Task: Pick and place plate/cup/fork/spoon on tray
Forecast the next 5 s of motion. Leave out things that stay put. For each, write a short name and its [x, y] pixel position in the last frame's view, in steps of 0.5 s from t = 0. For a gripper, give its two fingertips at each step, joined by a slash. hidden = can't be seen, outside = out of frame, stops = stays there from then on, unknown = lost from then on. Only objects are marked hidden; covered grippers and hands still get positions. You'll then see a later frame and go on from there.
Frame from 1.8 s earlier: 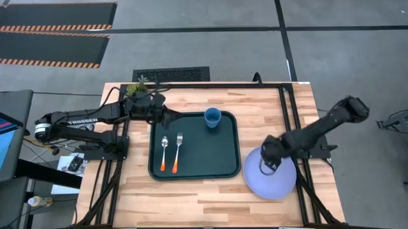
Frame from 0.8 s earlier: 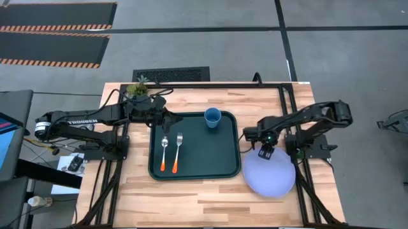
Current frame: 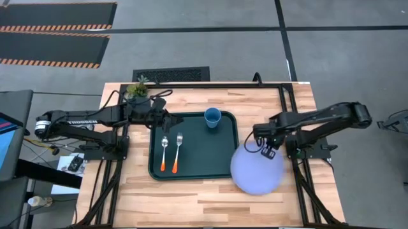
lavender round plate: [258, 167] [233, 144] [225, 146] [228, 148] [225, 146] [225, 147] [221, 149] [212, 160] [210, 158] [214, 153] [215, 152]
robot's left gripper: [182, 118]/[183, 119] [194, 121]/[195, 124] [204, 130]/[207, 138] [206, 136]/[208, 141] [204, 141]/[206, 145] [196, 137]/[199, 141] [199, 139]/[203, 142] [197, 146]/[197, 146] [190, 151]/[190, 151] [196, 150]/[196, 150] [194, 146]/[195, 146]
robot's right gripper: [273, 147]/[273, 147] [255, 130]/[255, 130] [247, 132]/[247, 132] [244, 131]/[244, 131] [249, 131]/[249, 131] [246, 132]/[246, 132] [243, 131]/[243, 131] [243, 133]/[246, 130] [257, 128]/[263, 122] stops

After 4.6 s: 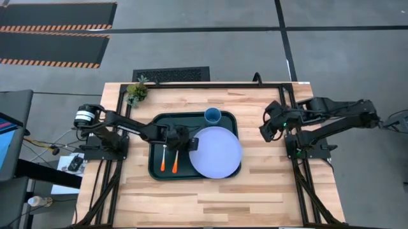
robot's left gripper: [196, 149]/[196, 149] [195, 146]/[195, 146] [194, 146]/[195, 146] [194, 146]/[199, 147] [193, 146]/[199, 147] [191, 145]/[197, 146] [190, 143]/[196, 143] [169, 111]/[170, 118] [140, 109]/[138, 117] [149, 131]/[146, 140] [151, 130]/[148, 139]
robot's right gripper: [259, 128]/[264, 123] [259, 130]/[264, 124] [258, 129]/[263, 124] [258, 130]/[264, 124] [258, 130]/[264, 124] [258, 130]/[264, 124] [254, 129]/[258, 122] [267, 120]/[268, 110] [303, 107]/[297, 99] [279, 137]/[274, 127] [267, 129]/[265, 121]

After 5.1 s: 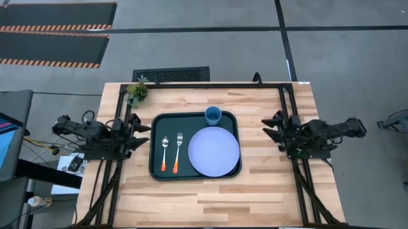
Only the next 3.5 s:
robot's left gripper: [151, 129]/[148, 138] [158, 137]/[156, 146] stops
robot's right gripper: [264, 128]/[263, 120] [255, 130]/[255, 123] stops

